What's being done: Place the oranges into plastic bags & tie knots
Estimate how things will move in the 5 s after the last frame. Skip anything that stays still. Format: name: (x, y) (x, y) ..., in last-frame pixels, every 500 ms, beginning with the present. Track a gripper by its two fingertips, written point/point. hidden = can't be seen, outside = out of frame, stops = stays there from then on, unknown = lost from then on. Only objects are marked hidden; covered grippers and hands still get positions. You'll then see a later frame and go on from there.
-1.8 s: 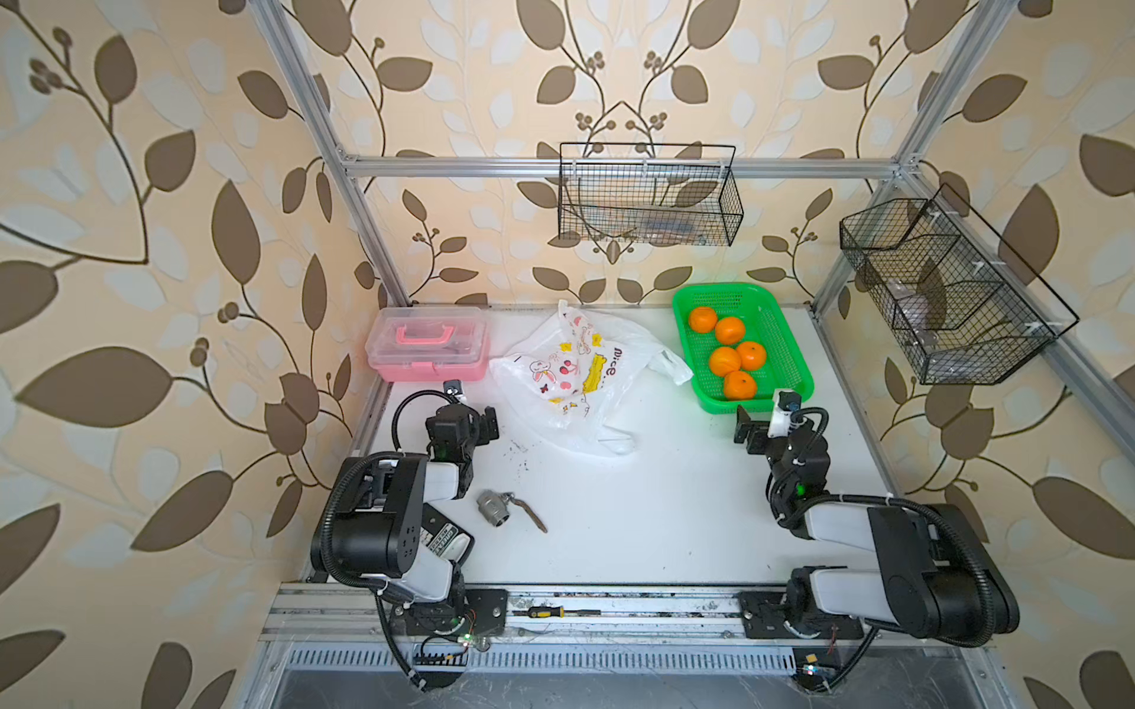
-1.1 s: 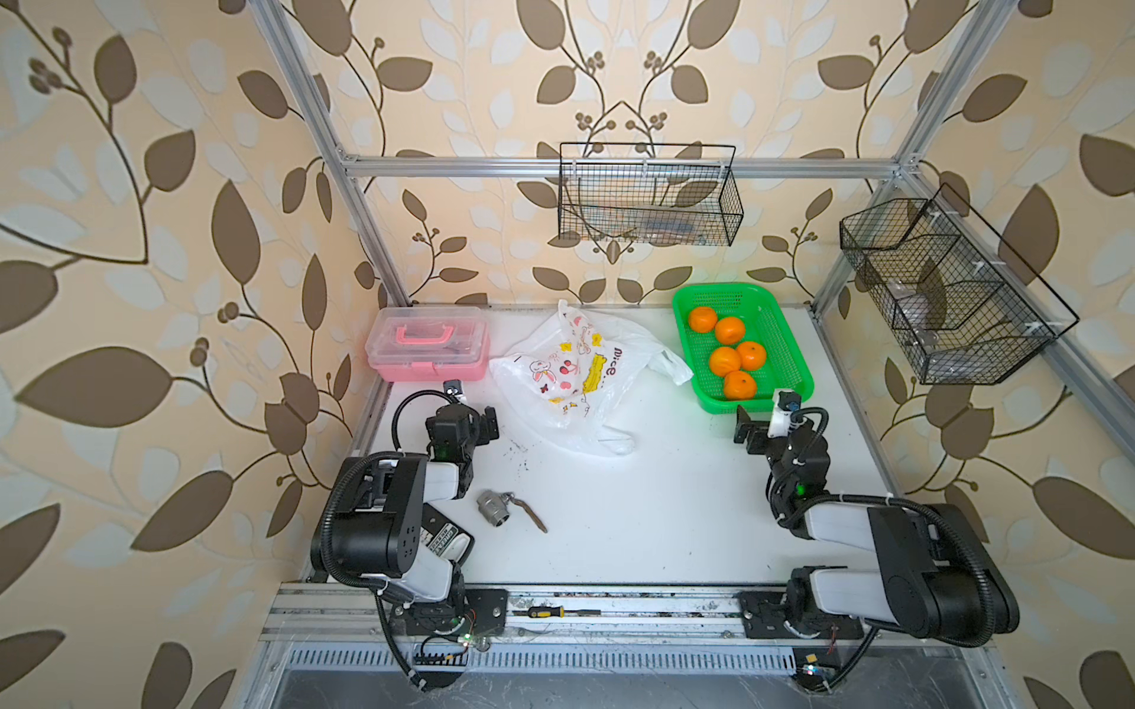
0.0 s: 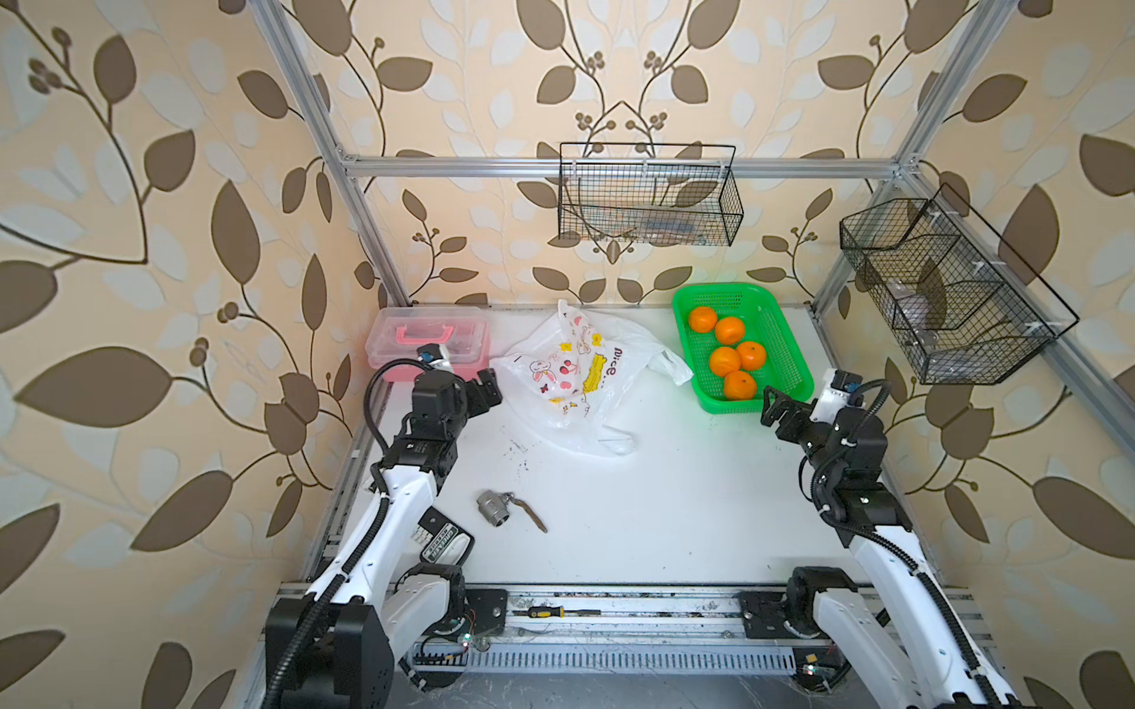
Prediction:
white plastic bag: (582, 378) (582, 378) (581, 380) (576, 391) (571, 402) stops
green plastic basket: (741, 347) (741, 347) (741, 347) (741, 347) (741, 347) (741, 349) (744, 382) (745, 396) stops
orange: (724, 362) (724, 362) (724, 362) (724, 362) (724, 362) (724, 363) (729, 398) (731, 411) (731, 411) (730, 398) (709, 379)
orange: (729, 330) (729, 330) (729, 330) (729, 330) (729, 330) (729, 330) (725, 360) (724, 372) stops
orange: (750, 356) (750, 356) (750, 356) (750, 356) (750, 356) hidden (754, 397) (754, 397) hidden hidden hidden
orange: (702, 319) (702, 319) (702, 319) (702, 319) (702, 319) (702, 319) (695, 354) (692, 369) stops
orange: (740, 386) (740, 386) (740, 386) (740, 386) (740, 386) hidden (754, 436) stops
robot's left gripper: (452, 388)/(493, 373) (570, 402)/(611, 412) (591, 378)/(620, 393) (592, 379)/(593, 380) (564, 370)/(565, 370) (564, 365)/(564, 365) stops
robot's right gripper: (767, 389)/(812, 402) (756, 412)/(798, 427) (762, 418)/(804, 434) (754, 422)/(796, 436) (717, 380)/(756, 388) (685, 389)/(722, 394) (699, 439)/(737, 440) (725, 421)/(768, 429) (719, 405)/(761, 411) (714, 408)/(741, 412) (698, 371)/(724, 372)

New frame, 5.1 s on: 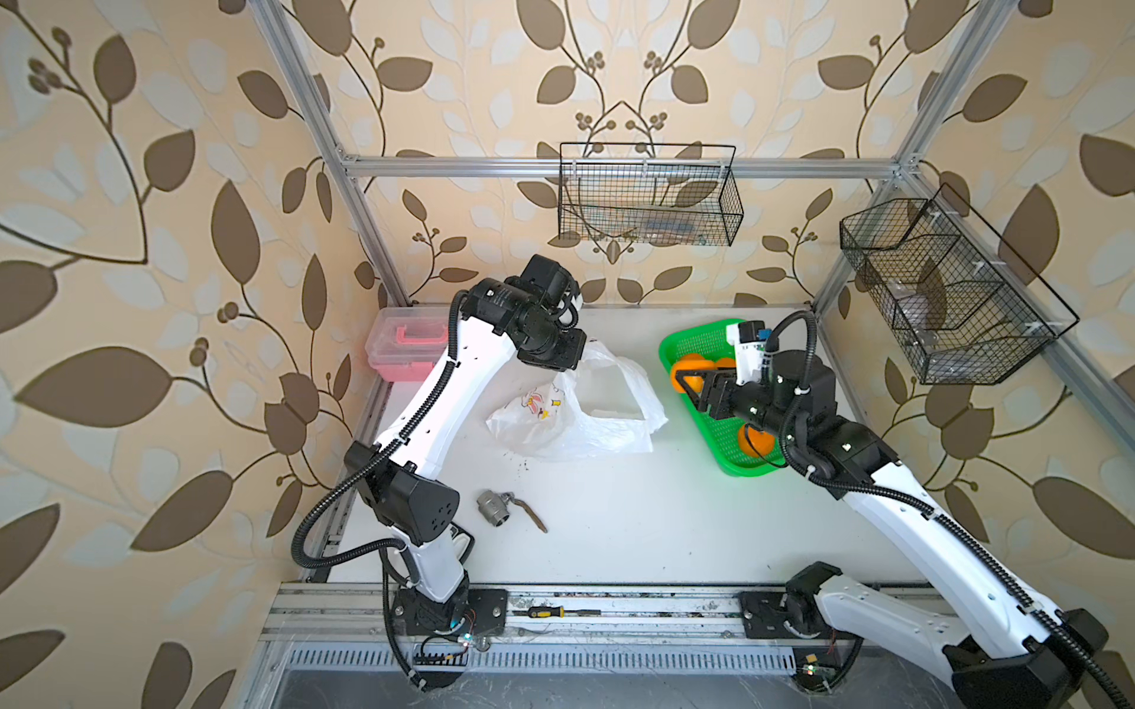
orange: (693, 376) (601, 390) (603, 385) hidden hidden hidden hidden hidden hidden hidden hidden
orange: (724, 372) (724, 372) (724, 372) (724, 372) hidden (724, 372) (724, 373) (725, 374) (731, 370) (740, 356) (660, 381)
robot's right gripper: (678, 374)/(702, 372) (586, 387)/(610, 381) (586, 381)/(612, 379) (580, 376)/(615, 370) (617, 378)/(647, 370) (703, 366)/(743, 368) (722, 371)/(759, 376) (713, 368)/(746, 372) (717, 374)/(738, 377) (723, 366)/(744, 368) (643, 399)/(664, 389)

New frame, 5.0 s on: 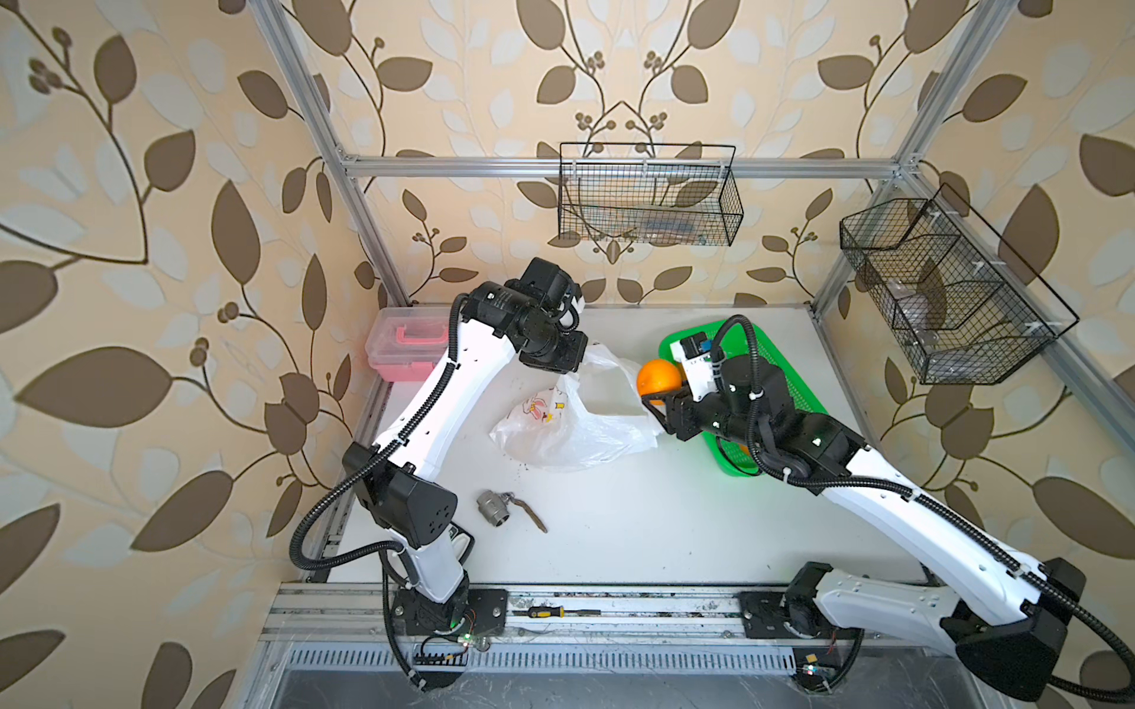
orange: (660, 381) (589, 408) hidden hidden hidden hidden hidden hidden hidden hidden hidden
orange: hidden (757, 402) hidden (757, 402) hidden hidden (693, 363) (636, 389) (596, 404) (586, 415) (587, 420)
robot's right gripper: (644, 399)/(664, 389) (576, 411)/(603, 398) (630, 374)/(664, 360) (727, 386)/(772, 391) (736, 410)/(780, 418) (740, 400)/(772, 406) (726, 367)/(758, 369) (597, 410)/(625, 397) (570, 385)/(605, 377) (584, 380)/(625, 367) (671, 362)/(711, 361)

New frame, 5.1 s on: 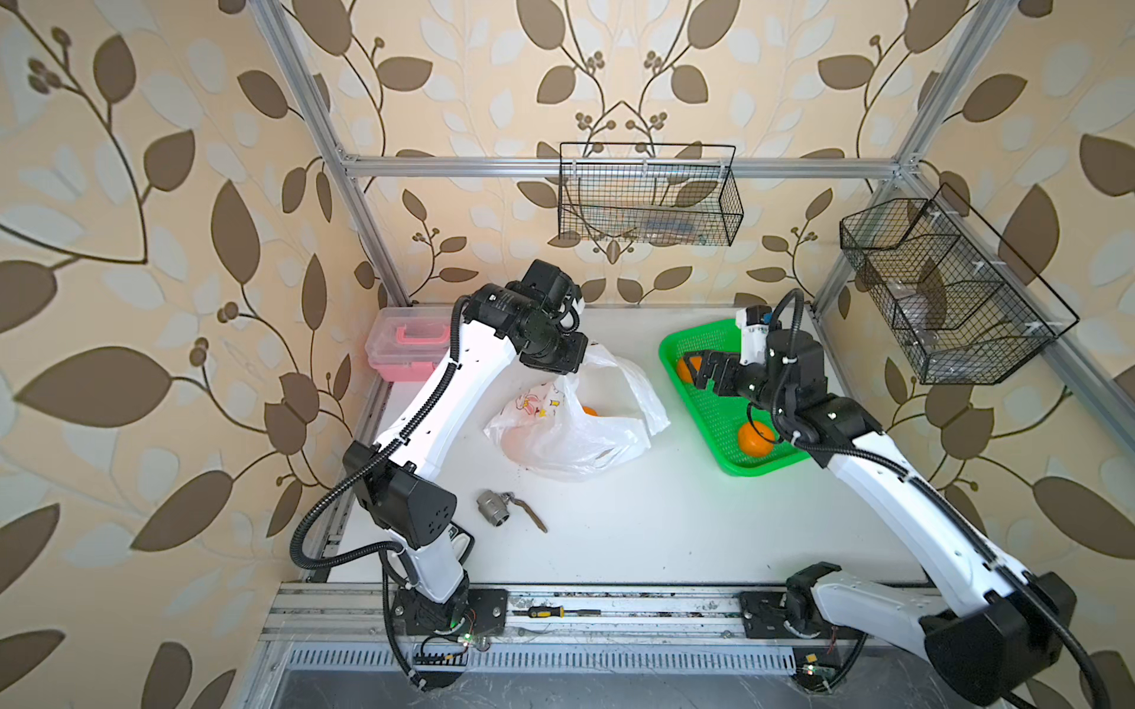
orange: (692, 369) (692, 369) (693, 370) (696, 376) (661, 382) (598, 399) (585, 402) (575, 406) stops
robot's right gripper: (683, 357)/(724, 360) (689, 368)/(726, 374) (678, 363)/(710, 369) (684, 371)/(708, 374) (636, 383)/(660, 376) (580, 395)/(606, 389) (577, 377)/(616, 367) (673, 377)/(716, 371) (742, 417)/(788, 424) (734, 436)/(774, 438) (738, 412)/(769, 414)

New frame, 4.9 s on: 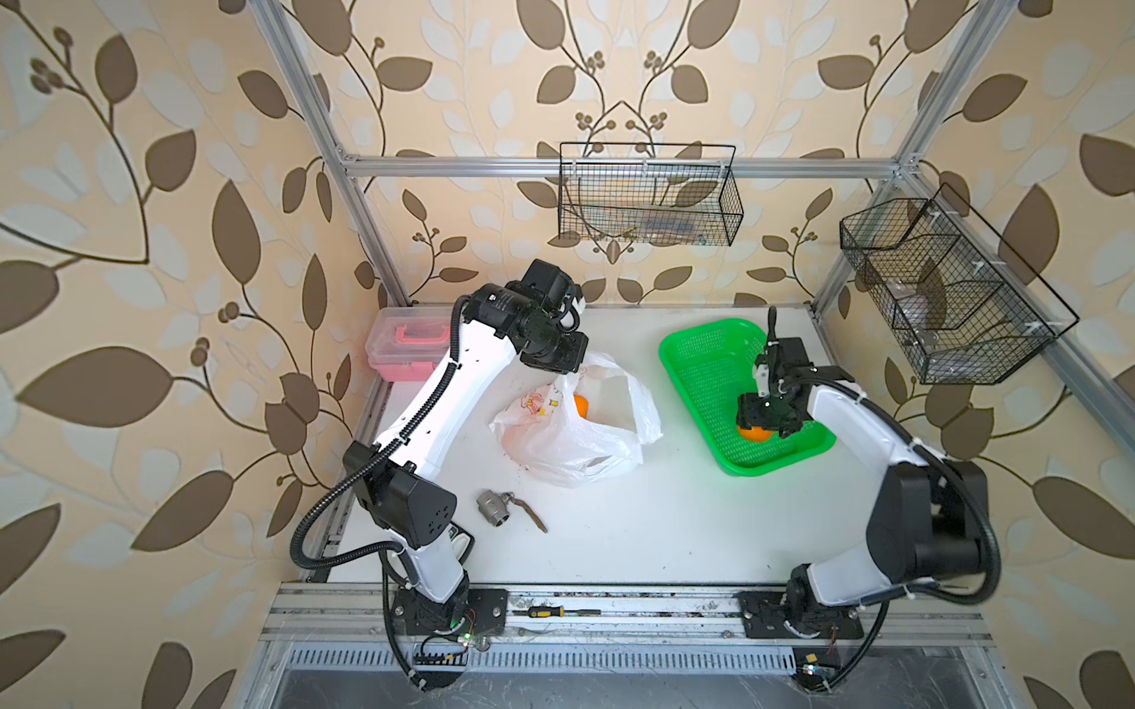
white plastic bag: (575, 422) (572, 423) (569, 424) (570, 424) (575, 424) (576, 427) (570, 430) (567, 431) (571, 429) (589, 417) (621, 409)
orange: (575, 406) hidden hidden hidden (580, 413) (580, 415) (581, 415) (580, 413) (578, 416) (569, 421) (609, 416)
orange: (755, 425) (648, 417) (593, 408) (601, 416) (594, 431) (599, 431) (594, 428) (592, 428) (597, 429) (594, 427) hidden
robot's left gripper: (575, 365)/(576, 365) (575, 365)/(576, 365) (576, 366)/(576, 366) (577, 367)/(577, 367) (577, 366)/(578, 367) (577, 367)/(578, 367) (577, 367)/(578, 367) (577, 367)/(577, 367) (575, 366)/(579, 367) (543, 340)/(589, 354) (545, 362)/(585, 393)
robot's right gripper: (739, 421)/(769, 423) (641, 411)/(665, 398) (580, 402)/(608, 390) (576, 394)/(618, 379) (636, 405)/(667, 377) (666, 441)/(683, 414) (620, 462)/(629, 427) (603, 473)/(610, 445) (610, 461)/(611, 458) (660, 343)/(660, 342) (681, 305)/(682, 305)

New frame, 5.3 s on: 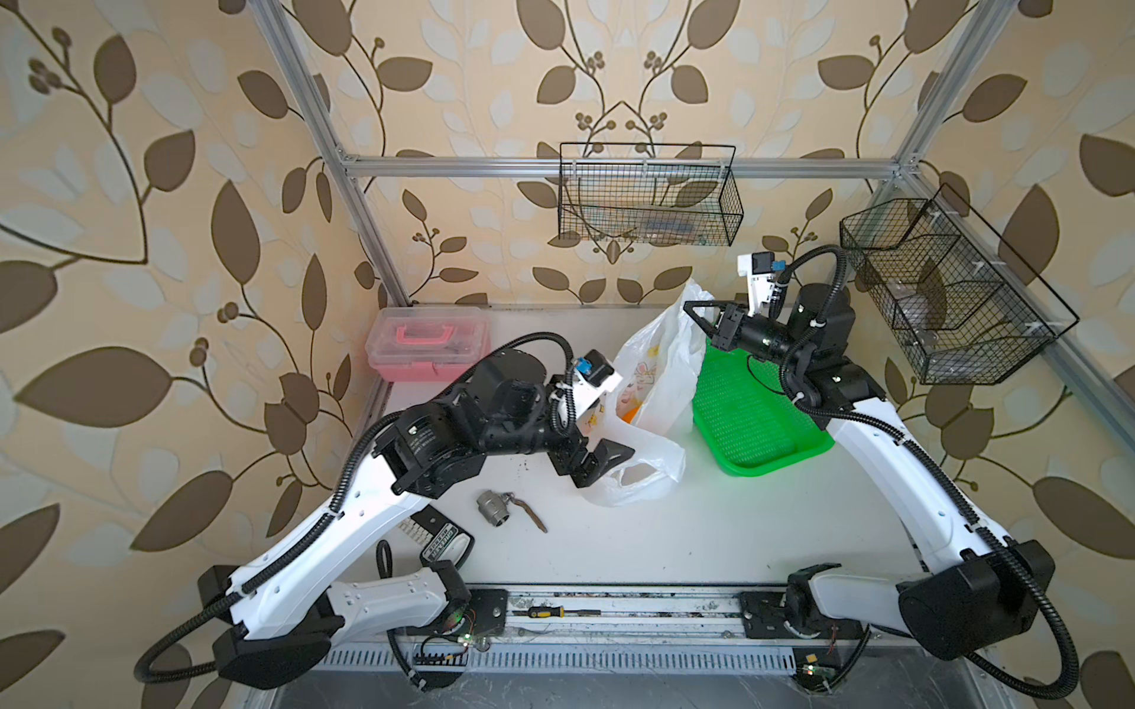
robot's left gripper: (599, 404)/(631, 452) (682, 441)/(704, 504) (691, 438)/(710, 492) (672, 445)/(678, 458) (600, 371)/(600, 371) (577, 334)/(578, 334) (612, 352)/(613, 352) (623, 352)/(623, 353) (628, 363)/(628, 364) (594, 338)/(618, 375) (569, 374)/(599, 404)
robot's right gripper: (686, 304)/(687, 304) (686, 306)/(686, 306) (687, 303)/(687, 303) (687, 303)/(687, 303) (704, 302)/(704, 302) (736, 315)/(737, 315) (762, 337)/(781, 336) (647, 432)/(654, 387) (599, 403)/(605, 367) (595, 376)/(595, 375) (594, 374)/(595, 373)

